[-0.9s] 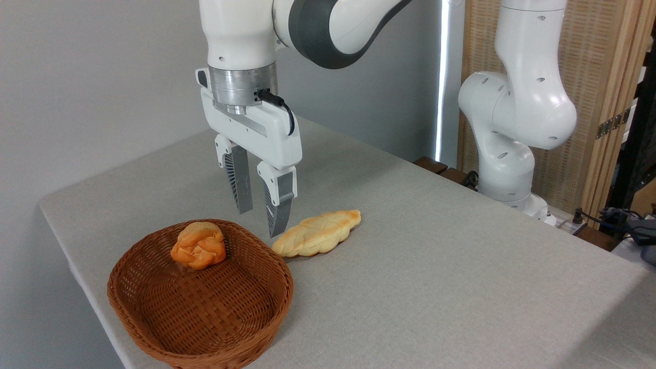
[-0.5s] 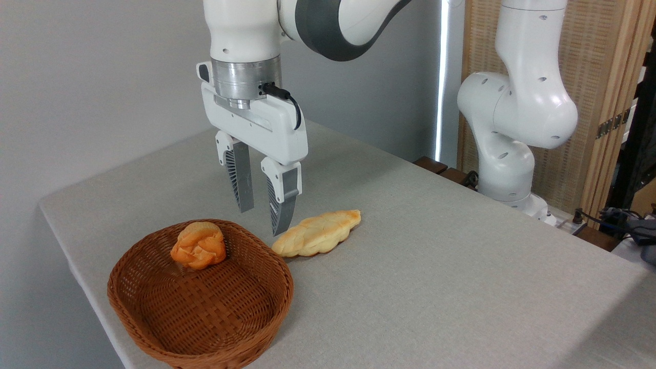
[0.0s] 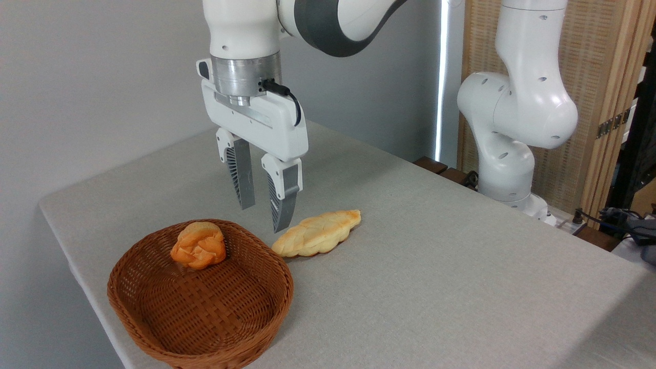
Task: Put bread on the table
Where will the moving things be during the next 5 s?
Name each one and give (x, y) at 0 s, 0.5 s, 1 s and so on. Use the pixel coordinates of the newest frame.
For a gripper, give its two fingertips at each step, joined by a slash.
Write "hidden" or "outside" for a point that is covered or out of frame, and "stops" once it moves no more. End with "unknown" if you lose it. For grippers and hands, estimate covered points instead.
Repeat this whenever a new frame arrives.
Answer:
round orange bread roll: (199, 246) (199, 246) (199, 246) (199, 246) (199, 246) (199, 247) (200, 247) (199, 245) (193, 228) (188, 211) (251, 185)
robot gripper: (247, 207)/(281, 231) (229, 191)/(261, 215) (202, 184)/(226, 210) (188, 198)/(205, 225) (192, 217)/(208, 243) (197, 226)/(210, 250) (200, 232)/(211, 255) (202, 234)/(210, 254) (196, 215)/(205, 234) (190, 197)/(200, 214) (247, 174)/(260, 188)

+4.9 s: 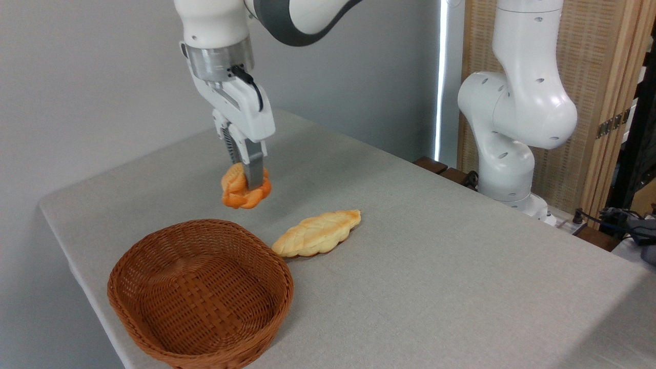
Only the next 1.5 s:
round orange bread roll: (246, 186) (270, 184) (275, 198) (286, 206)
robot gripper: (243, 174)/(255, 189) (264, 173)/(277, 187) (269, 188)/(282, 201) (263, 184)/(286, 208)

